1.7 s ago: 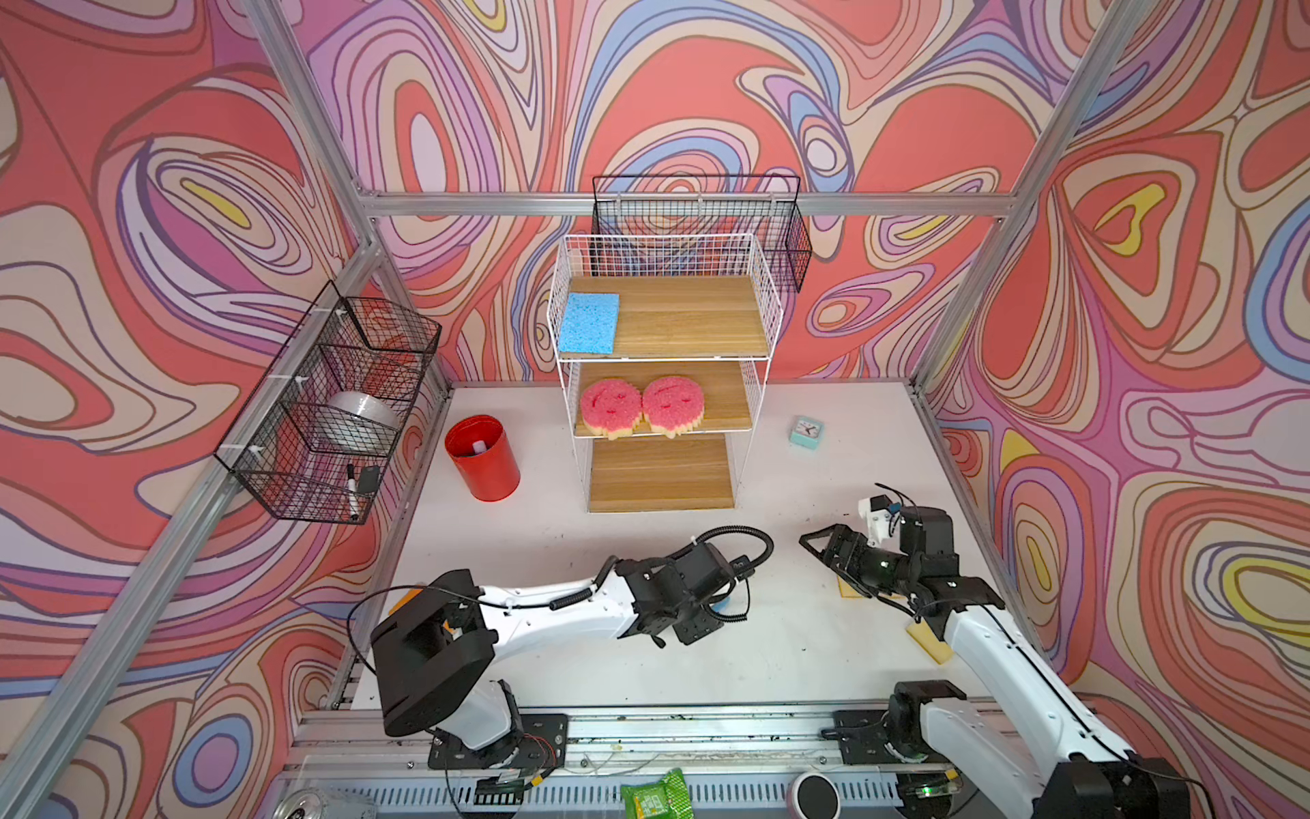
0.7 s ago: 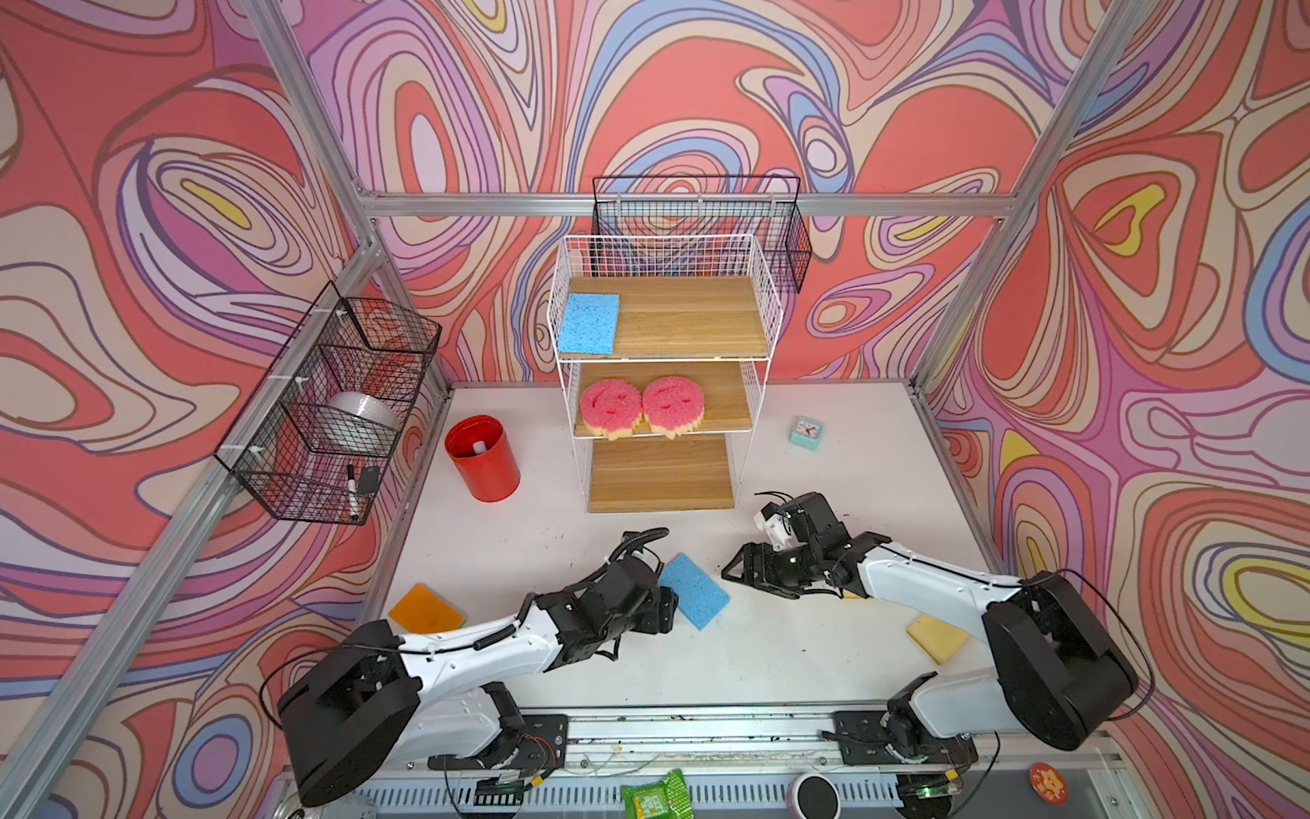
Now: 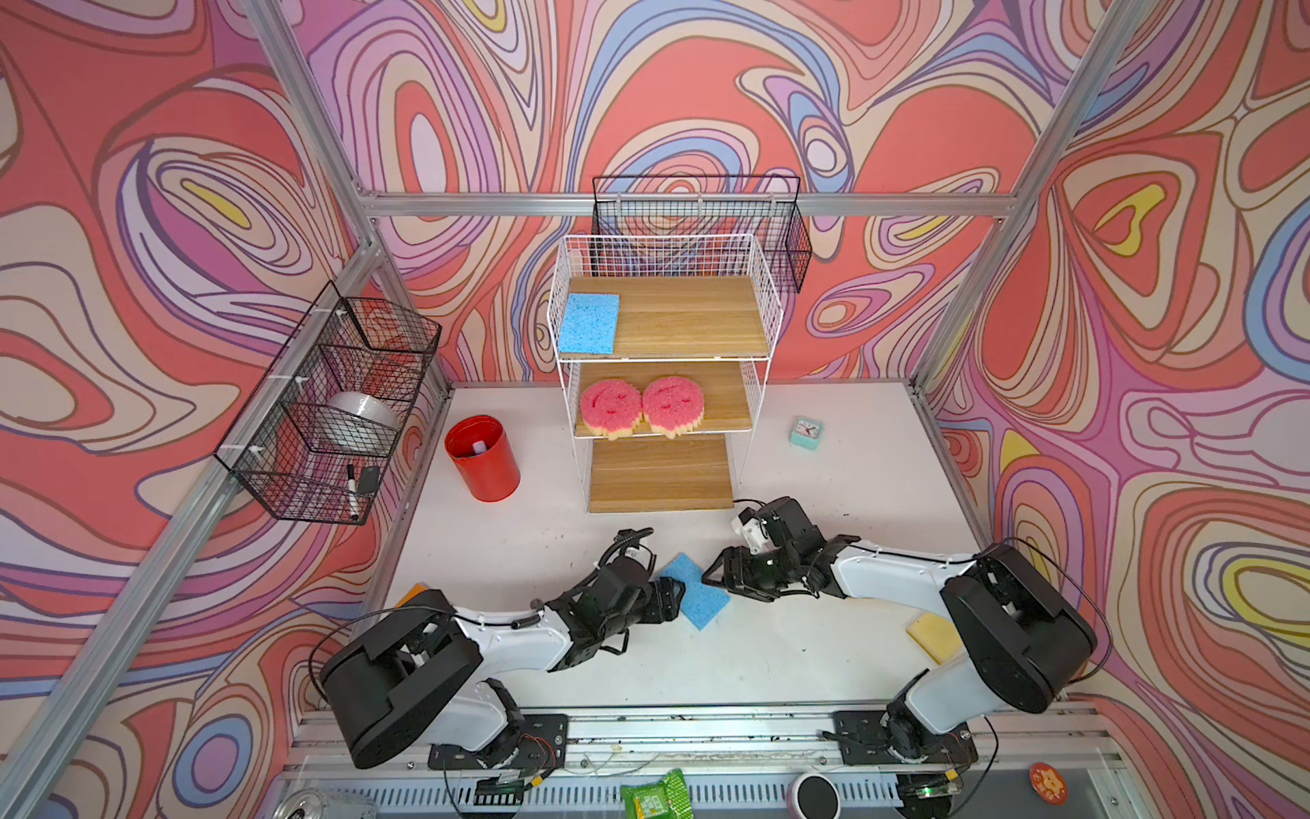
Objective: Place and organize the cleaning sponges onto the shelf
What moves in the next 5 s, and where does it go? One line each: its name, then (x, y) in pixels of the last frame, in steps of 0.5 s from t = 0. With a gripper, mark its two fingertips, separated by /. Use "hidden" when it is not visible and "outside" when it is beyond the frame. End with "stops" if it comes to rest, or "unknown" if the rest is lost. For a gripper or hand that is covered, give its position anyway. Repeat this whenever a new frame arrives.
blue rectangular sponge: (694, 592) (692, 590) (689, 587) (684, 586) (683, 585) (682, 584) (682, 584) hidden hidden (643, 547) (641, 453)
robot's left gripper: (651, 588)/(684, 588) (655, 586)/(687, 586) (659, 584)/(689, 583) (624, 580)/(667, 578) (590, 587)/(636, 587) (591, 592)/(638, 595) (591, 594)/(637, 598) (593, 591)/(638, 597) (586, 586)/(631, 592) (559, 560)/(606, 564) (525, 517)/(582, 525)
robot's right gripper: (703, 580)/(726, 589) (702, 592)/(725, 601) (706, 596)/(726, 603) (686, 594)/(727, 587) (673, 614)/(716, 594) (677, 604)/(722, 585) (671, 610)/(717, 592) (677, 615)/(715, 600) (678, 611)/(710, 598) (649, 590)/(686, 572) (633, 508)/(672, 489)

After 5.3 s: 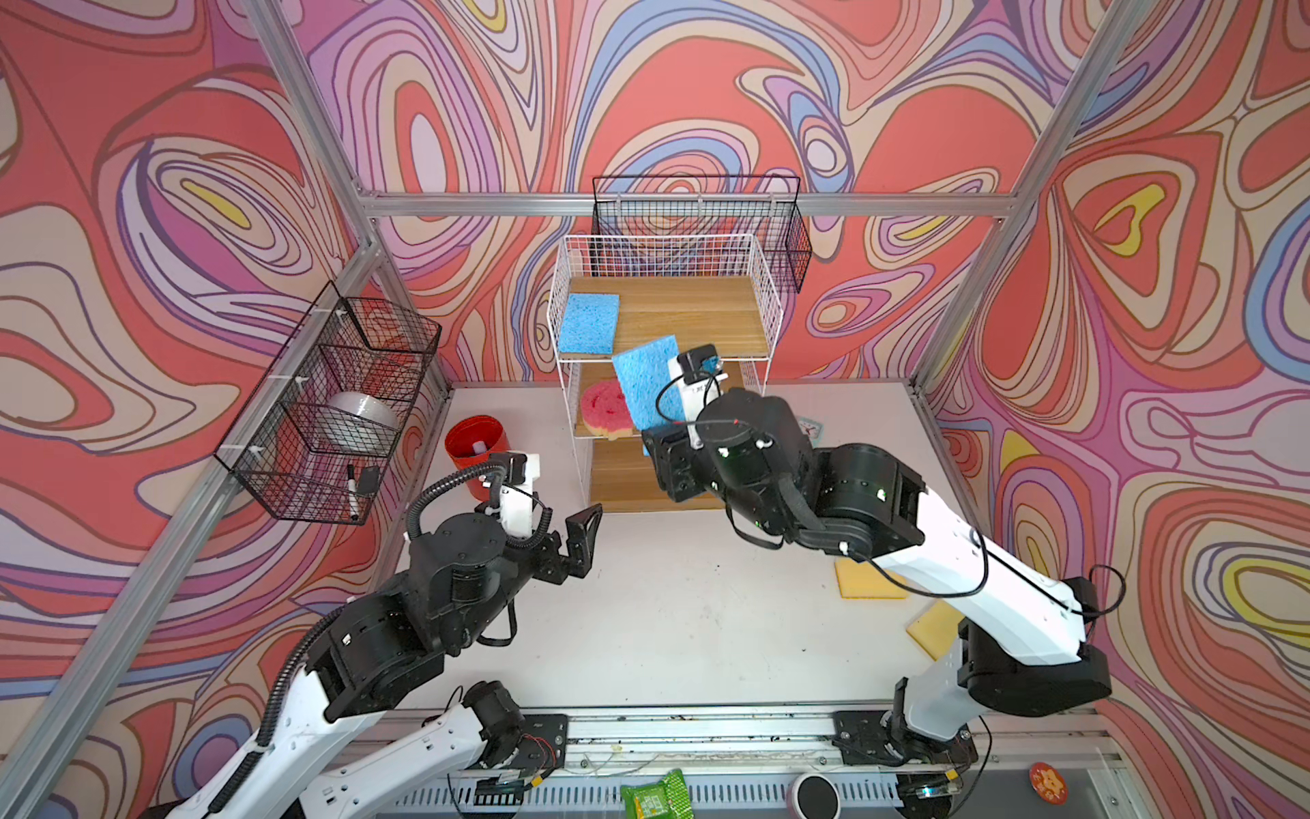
blue rectangular sponge: (651, 383) (649, 313) (652, 294) (647, 287) (645, 287) (653, 287) (651, 292) (650, 300) (649, 308) stops
robot's left gripper: (543, 494)/(602, 508) (555, 495)/(613, 510) (573, 530)/(626, 544) (585, 541)/(634, 555) stops
robot's right gripper: (645, 435)/(682, 421) (639, 360)/(671, 353) (643, 335)/(673, 330) (636, 330)/(672, 325) (634, 329)/(676, 324) (643, 328)/(685, 324) (643, 330)/(695, 326) (641, 331)/(698, 324) (640, 335)/(696, 319) (679, 324)/(726, 309) (668, 329)/(711, 313)

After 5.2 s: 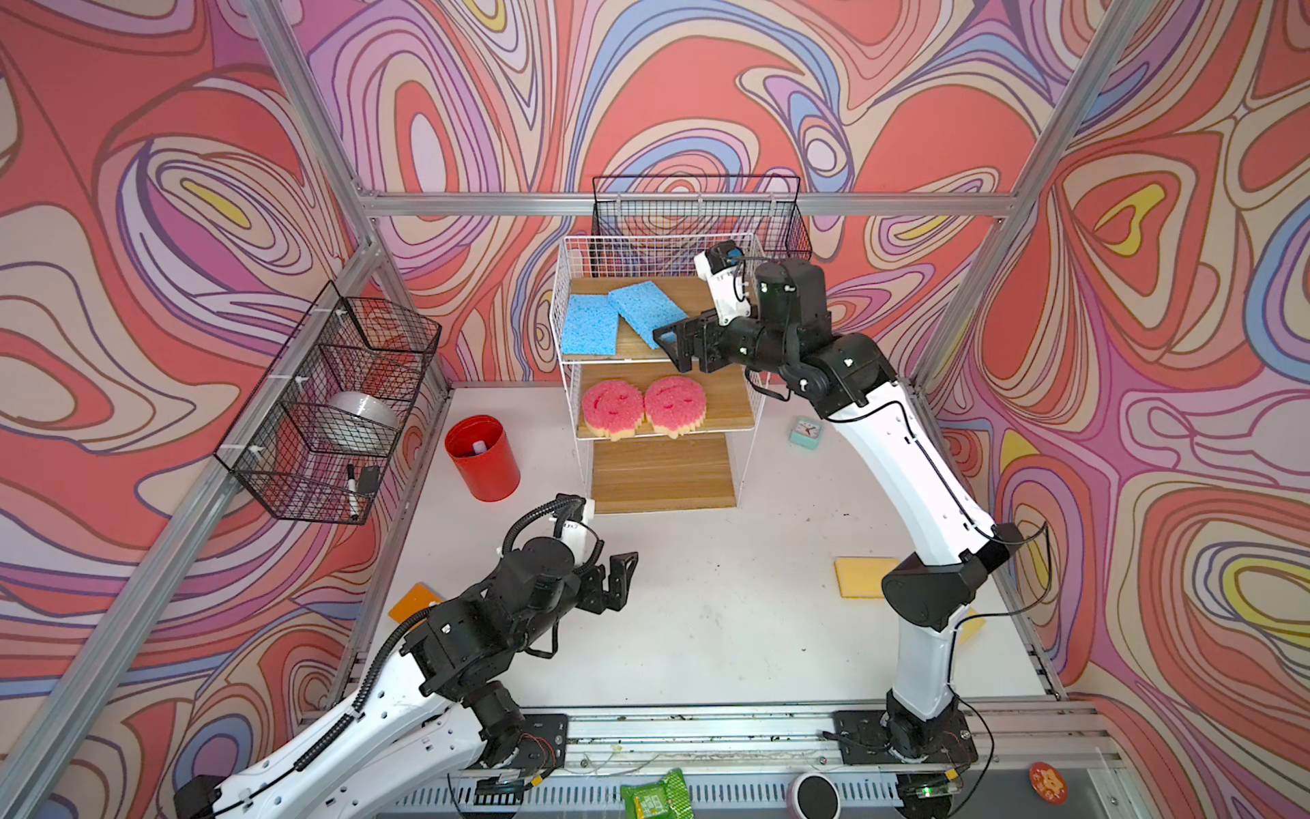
robot's left gripper: (587, 543)/(636, 556) (585, 542)/(635, 555) (583, 542)/(633, 555) (580, 543)/(630, 555) (580, 543)/(630, 556) (579, 545)/(629, 557) (579, 546)/(629, 558) (579, 546)/(629, 558) (569, 539)/(622, 549) (518, 527)/(580, 522) (457, 576)/(510, 536)
robot's right gripper: (655, 334)/(700, 318) (642, 340)/(688, 323) (636, 344)/(683, 325) (640, 338)/(681, 323) (655, 339)/(696, 327) (634, 351)/(683, 332) (622, 356)/(670, 334) (623, 355)/(668, 334) (627, 361)/(679, 336) (692, 377)/(744, 348) (693, 526)/(728, 498)

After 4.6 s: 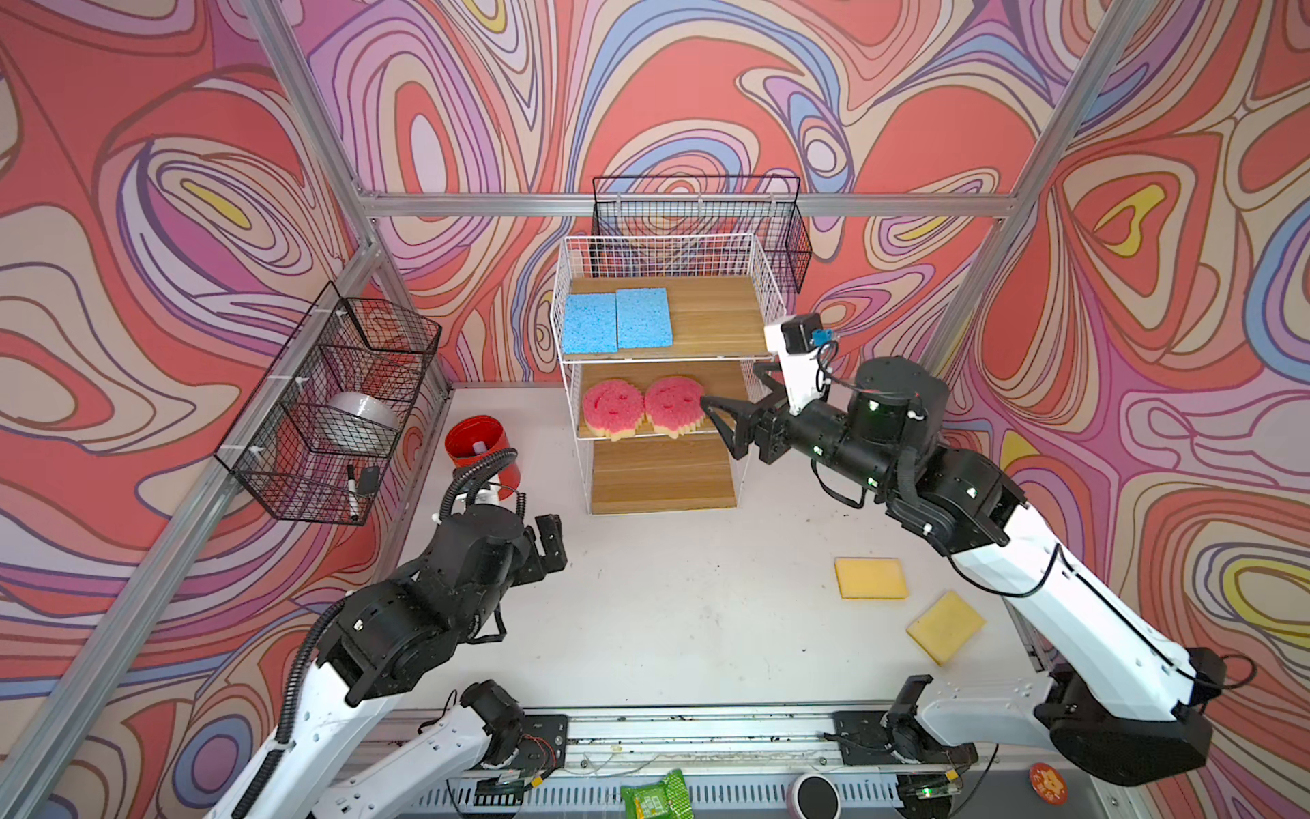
robot's left gripper: (495, 534)/(558, 520) (448, 583)/(498, 539) (420, 613)/(464, 565) (410, 604)/(456, 562) (420, 591)/(461, 551) (413, 589)/(452, 550) (423, 586)/(463, 548) (449, 602)/(491, 567) (441, 620)/(481, 586) (438, 626)/(471, 597) (449, 619)/(454, 614)
robot's right gripper: (701, 403)/(750, 372) (691, 545)/(724, 519) (686, 579)/(716, 555) (696, 565)/(728, 547) stops

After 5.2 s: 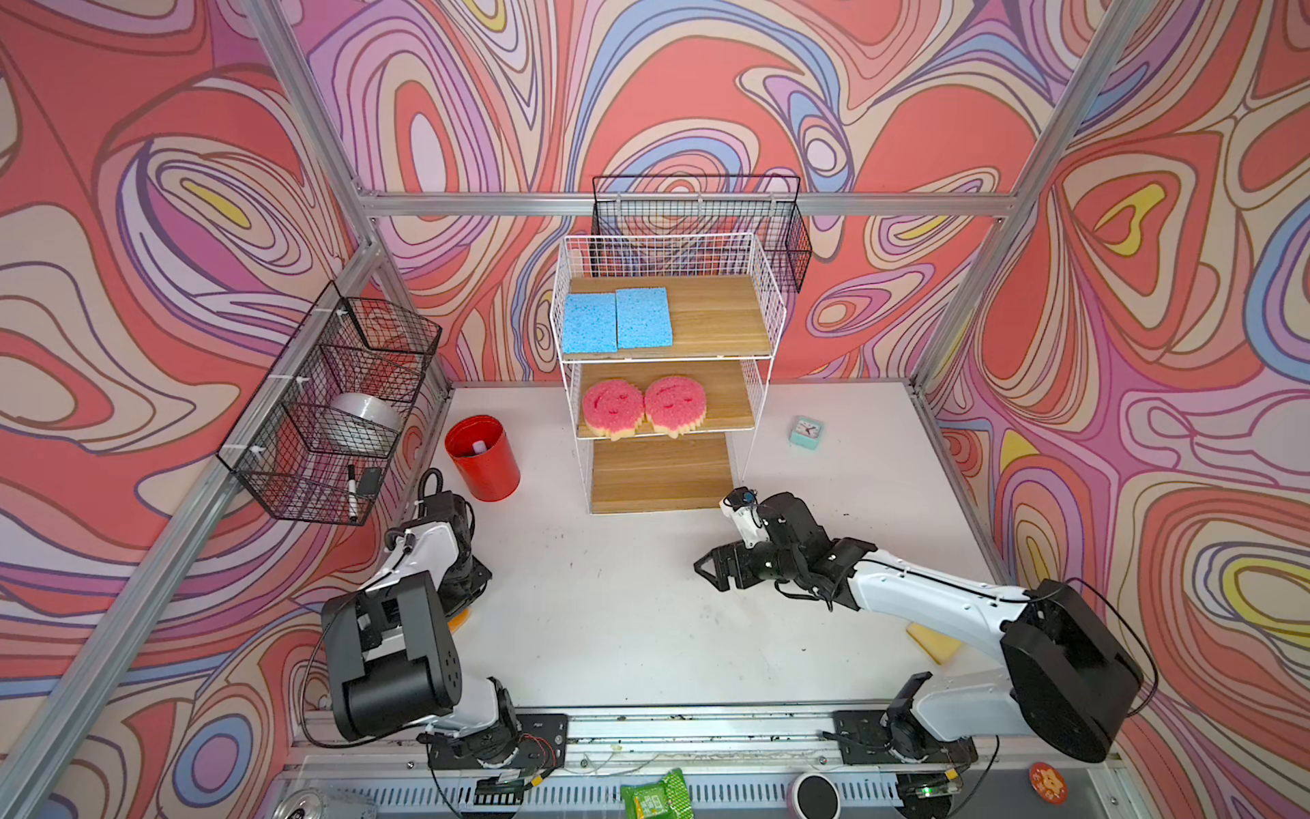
orange rectangular sponge: (436, 610) (489, 577) hidden hidden (608, 581) (608, 581) (608, 581) (621, 580) (621, 579) (619, 578) hidden
robot's left gripper: (459, 609)/(462, 606) (504, 575)/(505, 574) (570, 574)/(572, 573) (614, 592)/(643, 589) (589, 569)/(643, 561) (572, 590)/(573, 590) (581, 597)/(582, 597) (606, 598)/(606, 597) (551, 583)/(598, 569) (536, 576)/(587, 563) (528, 574)/(582, 564)
robot's right gripper: (696, 567)/(730, 555) (701, 564)/(736, 552) (717, 572)/(751, 566) (736, 581)/(772, 578) (724, 591)/(766, 584) (704, 583)/(744, 580) (694, 573)/(739, 569) (686, 574)/(732, 565) (642, 603)/(686, 579) (612, 621)/(654, 594) (605, 613)/(648, 589)

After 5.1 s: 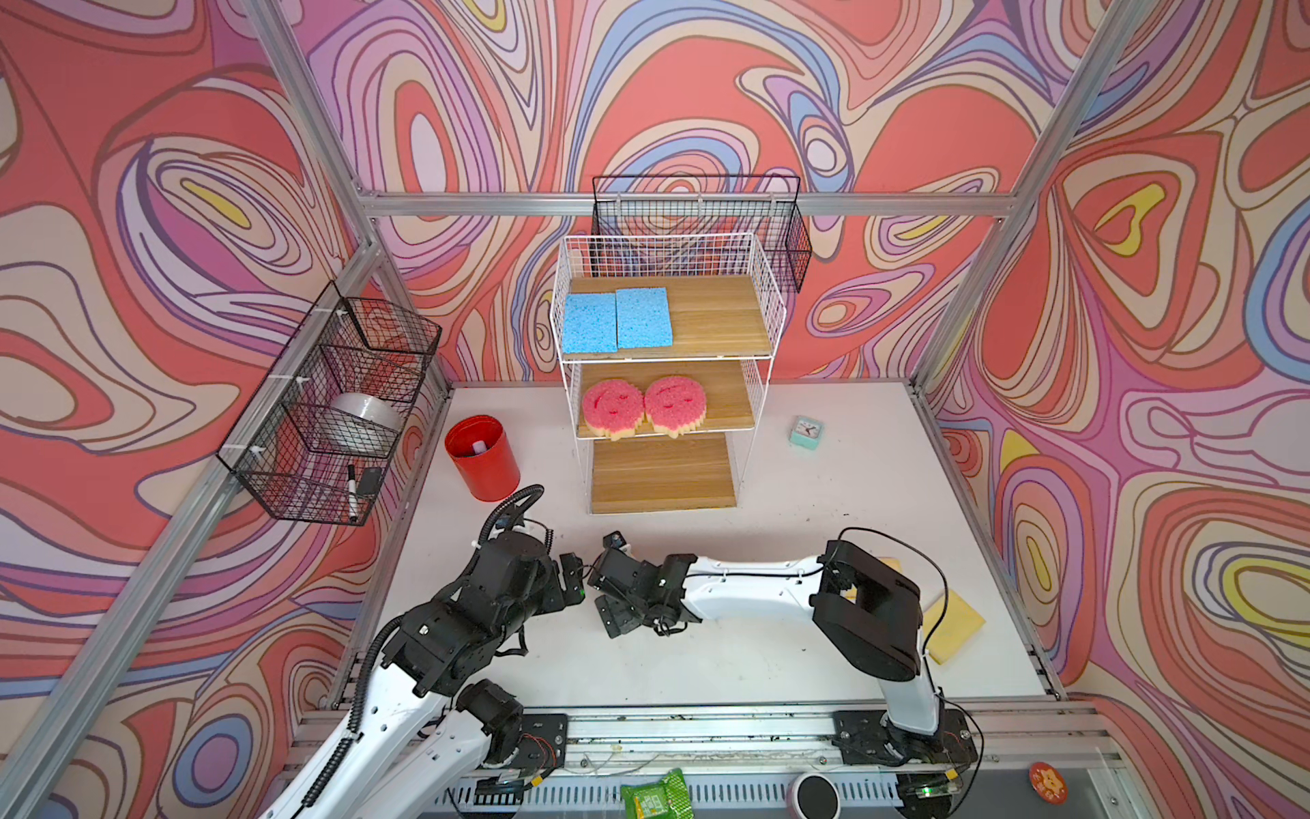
orange rectangular sponge: hidden hidden (626, 536) (619, 509) (615, 493) (613, 487) (612, 488) (612, 492) (614, 496) hidden hidden
robot's left gripper: (527, 573)/(581, 563) (525, 575)/(579, 565) (519, 560)/(576, 554) stops
robot's right gripper: (607, 613)/(648, 591) (618, 607)/(651, 590) (625, 574)/(659, 563) (614, 520)/(649, 516) (604, 514)/(637, 511) (601, 506)/(635, 504) (598, 508)/(636, 505) (608, 520)/(650, 512) (624, 527)/(632, 525) (618, 529)/(621, 528) (609, 524)/(612, 524)

